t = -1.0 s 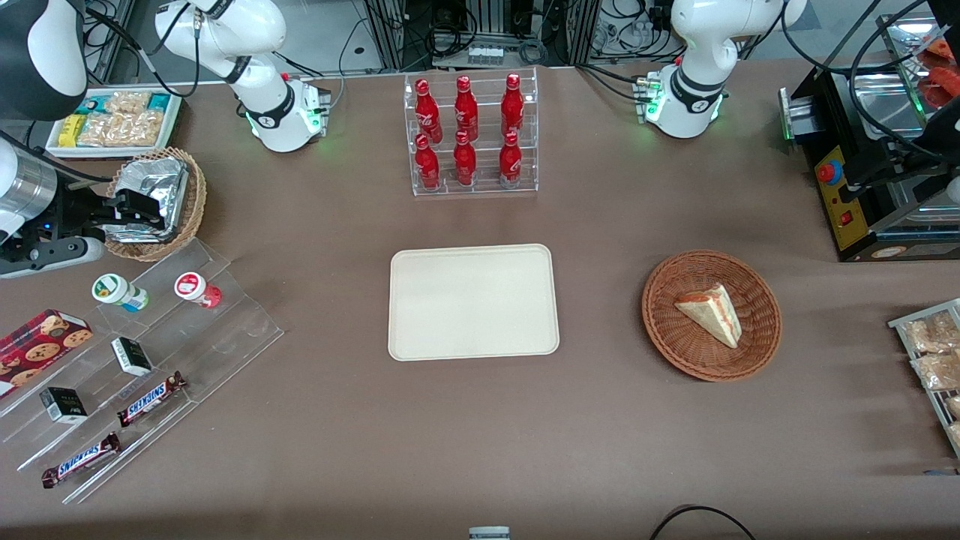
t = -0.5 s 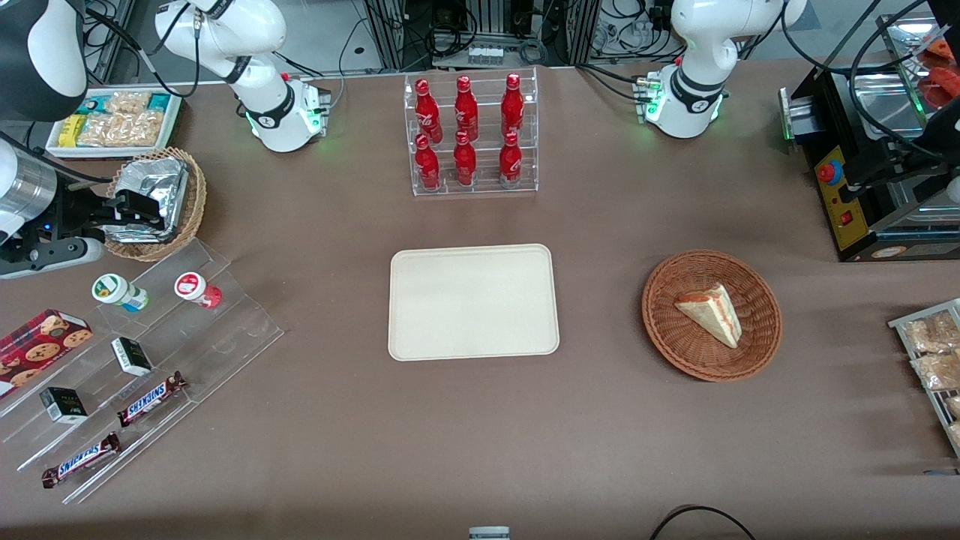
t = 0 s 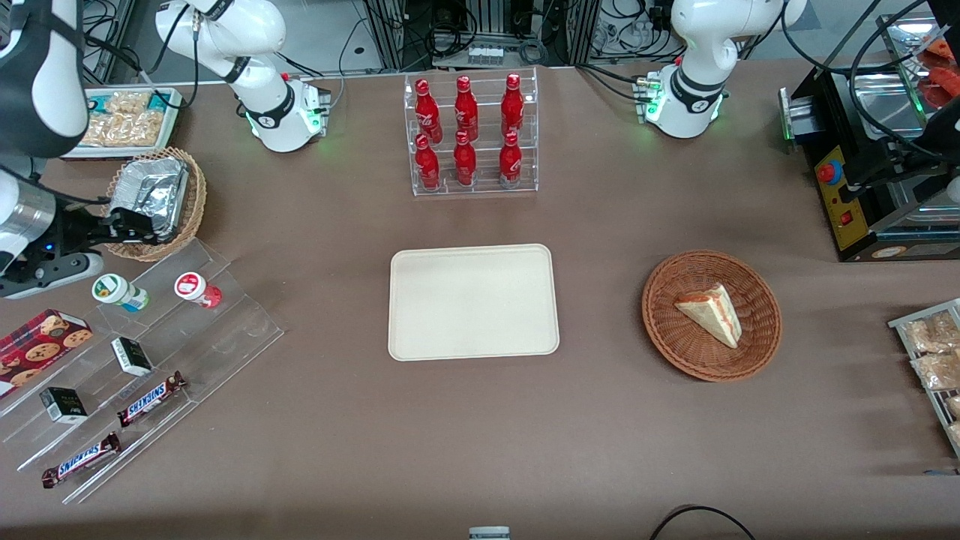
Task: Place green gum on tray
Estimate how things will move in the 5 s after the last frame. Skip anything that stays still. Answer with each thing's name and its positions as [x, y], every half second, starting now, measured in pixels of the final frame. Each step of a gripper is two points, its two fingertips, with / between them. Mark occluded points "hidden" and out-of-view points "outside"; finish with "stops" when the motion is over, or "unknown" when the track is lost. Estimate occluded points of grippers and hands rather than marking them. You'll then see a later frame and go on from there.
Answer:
green gum bottle: [120, 291] [120, 291] [120, 291] [120, 291] [120, 291] [121, 291] [126, 286] [191, 277] hidden hidden hidden
gripper: [102, 258]/[153, 242] [74, 285]/[119, 254] [71, 294]/[112, 261] [83, 296]/[122, 264] [92, 302]/[130, 271] [107, 300]/[130, 281] [105, 297]/[129, 276] [163, 282]/[188, 263] [274, 270]/[301, 258] [372, 273]/[399, 267] [441, 272]/[467, 270]

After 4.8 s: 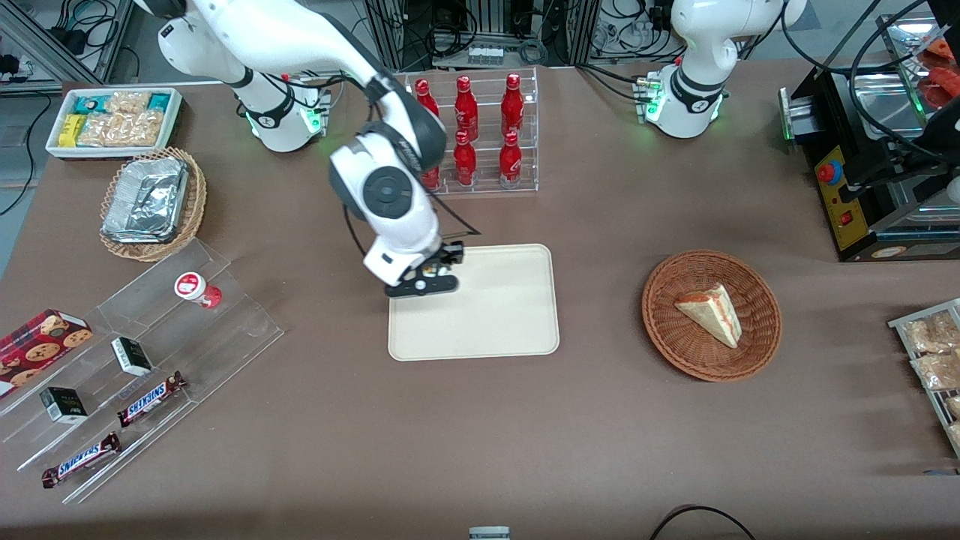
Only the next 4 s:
gripper: [422, 270]/[448, 267] [461, 282]/[486, 281] [460, 298]/[484, 297] [449, 302]/[488, 299] [450, 303]/[490, 300] [437, 286]/[480, 281] [383, 279]/[429, 269] [297, 297]/[345, 282] [213, 285]/[263, 277]

